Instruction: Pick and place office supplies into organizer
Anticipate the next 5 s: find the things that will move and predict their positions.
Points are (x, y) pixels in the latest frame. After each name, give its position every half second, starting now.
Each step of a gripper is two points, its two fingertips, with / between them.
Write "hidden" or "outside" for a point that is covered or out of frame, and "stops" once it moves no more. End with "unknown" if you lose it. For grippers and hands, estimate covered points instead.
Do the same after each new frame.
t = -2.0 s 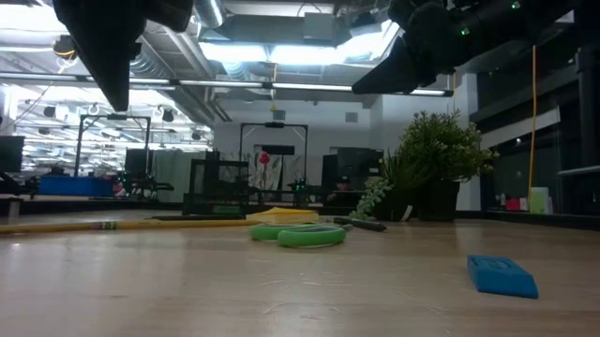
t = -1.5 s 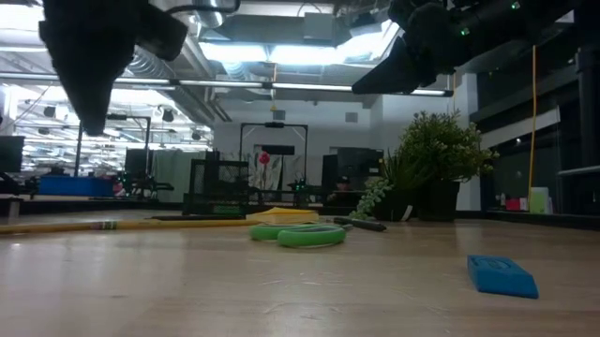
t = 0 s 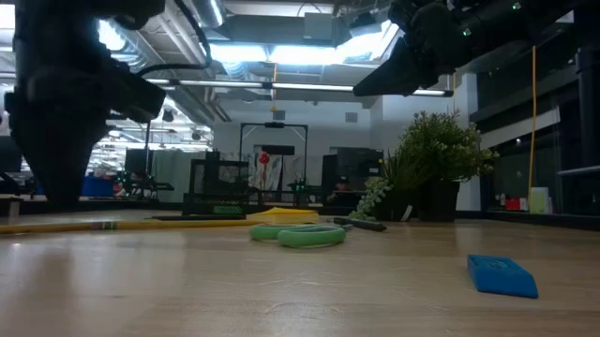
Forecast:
yellow pencil: (77, 227) (77, 227) (77, 227) (77, 227) (77, 227) (77, 227) (77, 227) (74, 227) (63, 225) (90, 185) (132, 140)
robot's left gripper: (65, 206)/(71, 209) (82, 208)/(90, 210) (69, 228)/(76, 233) (67, 228)/(75, 233) (58, 230)/(69, 235) (60, 231)/(66, 235) (61, 232)/(65, 234) (62, 231)/(64, 232) (58, 226)/(59, 227) (79, 196)/(80, 197) (144, 134)/(145, 133)

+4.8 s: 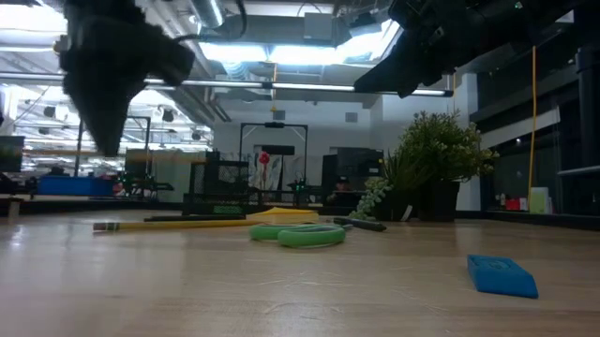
yellow pencil: (112, 155) (162, 117) (166, 116) (170, 107) (188, 115) (201, 120) (197, 122) (183, 132) (178, 134) (177, 135) (189, 135)
robot's left gripper: (112, 156)/(114, 156) (167, 120)/(168, 119) (172, 120)/(173, 119) (160, 105)/(160, 105) (189, 120)/(188, 121) (198, 118)/(198, 118) (197, 118)/(197, 119) (178, 132)/(177, 133) (170, 137)/(169, 137) (171, 135)/(169, 136) (187, 136)/(185, 136)
robot's right gripper: (355, 87)/(354, 88) (355, 87)/(354, 88) (355, 87)/(354, 88) (354, 86)/(353, 87) (354, 86)/(353, 87) (352, 91)/(352, 92) (352, 94)/(352, 94) (354, 97)/(354, 97) stops

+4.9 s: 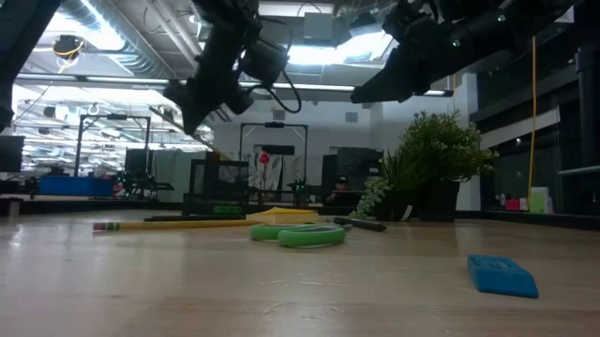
yellow pencil: (189, 134) (188, 138) (190, 147) (195, 157) (204, 168) stops
robot's left gripper: (187, 132)/(185, 133) (188, 137)/(186, 138) (189, 146)/(187, 147) (191, 152)/(189, 153) (197, 149)/(189, 152) (222, 120)/(216, 125) (222, 62)/(219, 66) (232, 57)/(229, 62) (244, 49)/(242, 50) (205, 65)/(199, 64) (194, 75)/(187, 73)
robot's right gripper: (351, 100)/(350, 100) (351, 101)/(351, 101) (351, 101)/(351, 102) (351, 101)/(351, 102) (352, 103)/(352, 103) (353, 103)/(352, 104) (352, 102)/(351, 102) (352, 103)/(352, 103) (352, 103)/(352, 103) (358, 90)/(357, 91) (371, 65)/(370, 67)

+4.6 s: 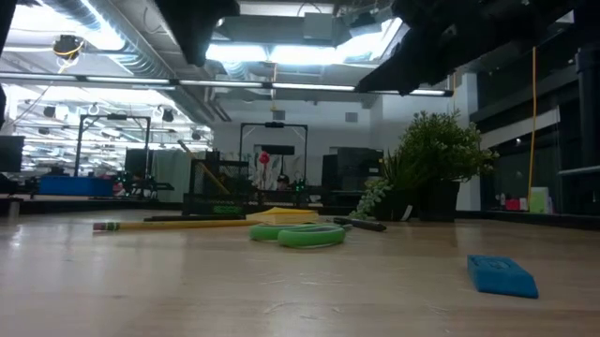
robot's left gripper: (197, 66)/(190, 65) (193, 70)/(186, 68) (181, 99)/(174, 97) (170, 146)/(165, 146) (188, 162)/(183, 162) (186, 174)/(185, 174) (179, 183)/(180, 184) (170, 202)/(174, 206) (181, 216)/(186, 222) (185, 216)/(191, 221) (180, 227)/(187, 231)
robot's right gripper: (360, 86)/(359, 87) (375, 61)/(374, 62) (384, 55)/(382, 57) (377, 61)/(376, 62) (375, 100)/(374, 101) (372, 102)/(372, 103) (375, 106)/(375, 107) (380, 113)/(379, 114) stops

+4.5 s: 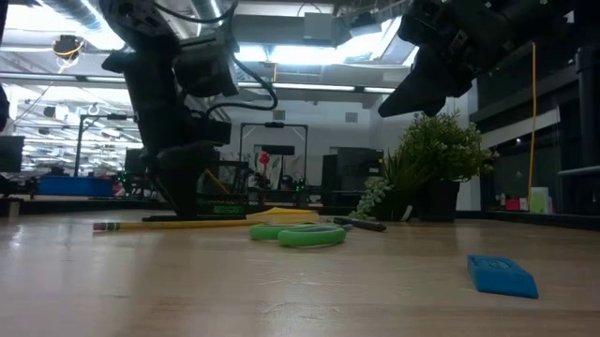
black pen: (194, 218) (195, 218) (196, 218) (197, 218) (190, 179) (182, 140) (187, 135) (194, 138) (198, 146) (200, 161) (195, 174)
robot's left gripper: (185, 216)/(191, 221) (180, 227)/(187, 231) (177, 230)/(183, 232) (175, 231)/(176, 231) (164, 205)/(165, 206) (173, 150)/(174, 150) (166, 99)/(166, 99) (176, 122)/(176, 123) (186, 134)/(185, 134) (184, 142)/(182, 143) (192, 137)/(183, 142)

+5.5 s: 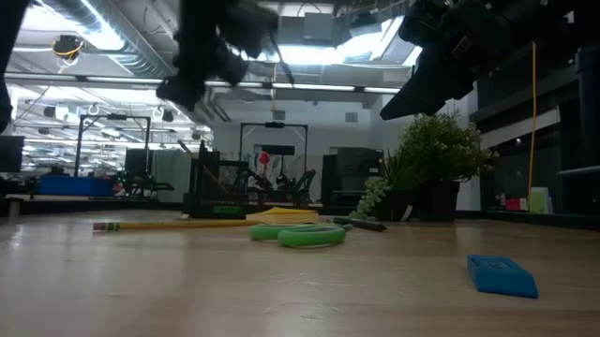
robot's left gripper: (193, 100)/(188, 108) (193, 51)/(197, 54) (195, 62)/(197, 61) (195, 57)/(195, 55) (182, 65)/(182, 65) (181, 63)/(181, 63) (181, 63)/(181, 63) (156, 47)/(156, 47) (126, 29)/(126, 29) stops
robot's right gripper: (382, 116)/(381, 117) (382, 116)/(381, 117) (382, 116)/(381, 117) (364, 82)/(363, 84) (358, 76)/(358, 77) (388, 88)/(387, 88) (421, 79)/(421, 80) (423, 103)/(412, 104) (451, 132)/(412, 129) (522, 102)/(436, 103) (547, 227)/(451, 205)

